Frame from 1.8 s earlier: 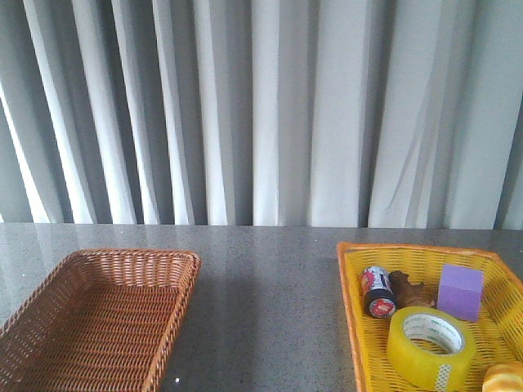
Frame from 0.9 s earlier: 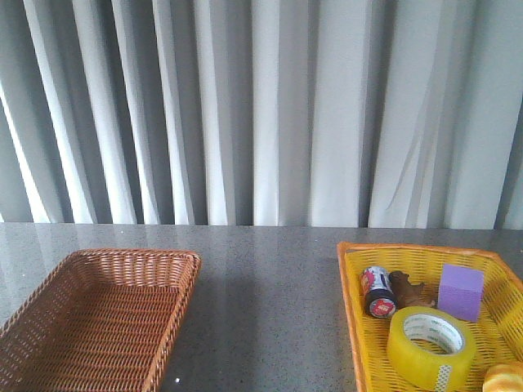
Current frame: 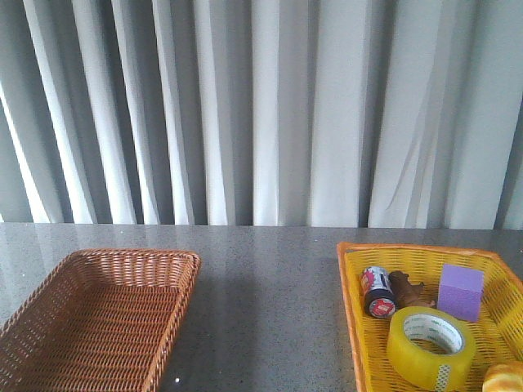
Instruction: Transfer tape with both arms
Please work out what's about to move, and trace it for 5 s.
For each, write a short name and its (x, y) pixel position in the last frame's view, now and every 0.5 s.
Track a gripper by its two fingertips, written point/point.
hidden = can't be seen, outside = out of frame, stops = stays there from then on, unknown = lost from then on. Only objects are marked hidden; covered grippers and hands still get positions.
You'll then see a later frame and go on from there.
yellow tape roll: (431, 349) (431, 349) (428, 343) (386, 305) (260, 265) (253, 361) (249, 359) stops
right gripper: outside (435, 317)/(464, 332) (426, 318)/(451, 330) (387, 286)/(407, 295) (275, 248)/(291, 256) (260, 343)/(276, 350) (257, 296)/(285, 301) (366, 139)/(411, 188) outside outside outside

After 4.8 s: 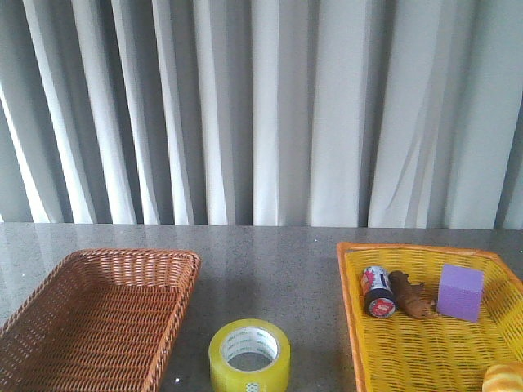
yellow tape roll: (249, 359) (249, 359) (249, 359) (249, 359) (249, 358) (247, 357) (244, 337) (203, 301) (117, 286) (114, 315) (121, 315)
left gripper: outside outside (224, 259)/(215, 266) (234, 293)/(223, 300) (240, 317)/(226, 323) (240, 330)/(225, 334) (236, 318)/(220, 320) (197, 280)/(181, 284) (118, 261)/(101, 272) (117, 285)/(97, 298) (121, 255)/(104, 273)

